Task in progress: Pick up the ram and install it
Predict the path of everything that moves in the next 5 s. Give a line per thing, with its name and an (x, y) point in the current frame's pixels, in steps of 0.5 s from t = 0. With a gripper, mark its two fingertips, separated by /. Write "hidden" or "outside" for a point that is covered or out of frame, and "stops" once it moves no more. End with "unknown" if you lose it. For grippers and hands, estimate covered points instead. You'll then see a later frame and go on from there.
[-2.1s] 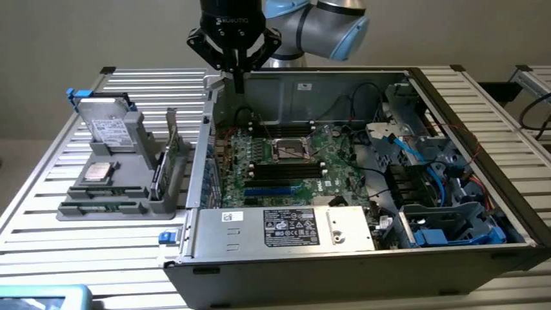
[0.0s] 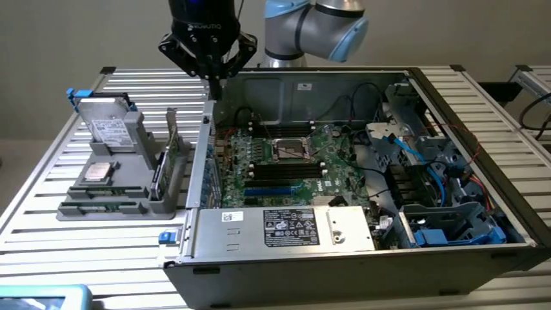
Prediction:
gripper: (218, 97)/(218, 97) (207, 98)/(207, 98) (197, 100)/(197, 100) (188, 103)/(188, 103) (181, 109)/(181, 109) (176, 116)/(176, 116) (167, 122)/(166, 122) (155, 126)/(155, 126) (152, 129)/(152, 129) (146, 132)/(146, 132) (139, 135)/(138, 135)

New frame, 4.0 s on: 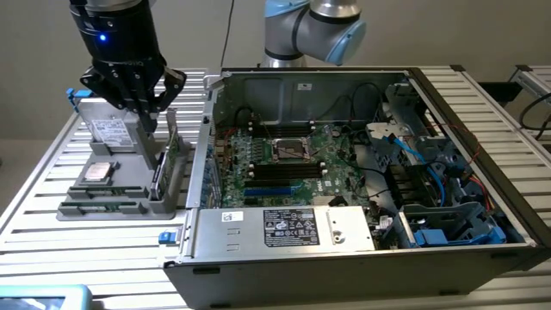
gripper: (152, 129)/(152, 129) (146, 132)/(146, 132) (139, 135)/(138, 135) (130, 138)/(130, 138) (122, 141)/(122, 141) (115, 145)/(114, 145) (107, 148)/(107, 148) (102, 152)/(101, 152) (100, 156)/(99, 155) stops

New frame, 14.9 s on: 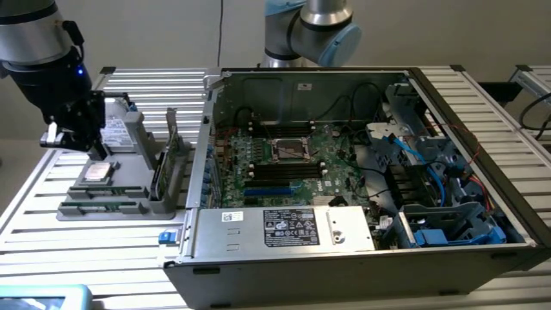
gripper: (99, 158)/(99, 159) (99, 159)/(99, 159) (99, 159)/(99, 159) (101, 155)/(97, 163) (99, 154)/(92, 168) (98, 158)/(91, 172) (99, 163)/(92, 178) (100, 170)/(93, 185) (101, 176)/(94, 191) (103, 180)/(95, 196) (103, 184)/(96, 199)

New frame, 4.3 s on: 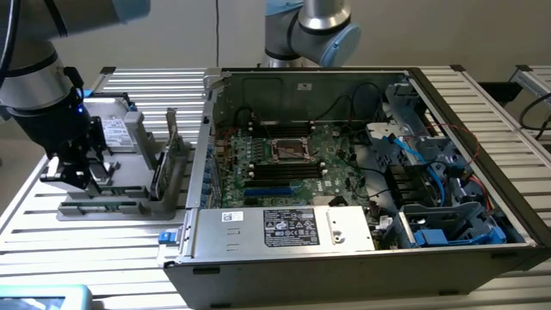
gripper: (102, 179)/(95, 194) (104, 183)/(96, 198) (103, 185)/(96, 201) (107, 188)/(100, 203) (110, 191)/(102, 206) (111, 193)/(103, 208) (113, 195)/(105, 210) (113, 196)/(105, 211) (113, 198)/(105, 213) stops

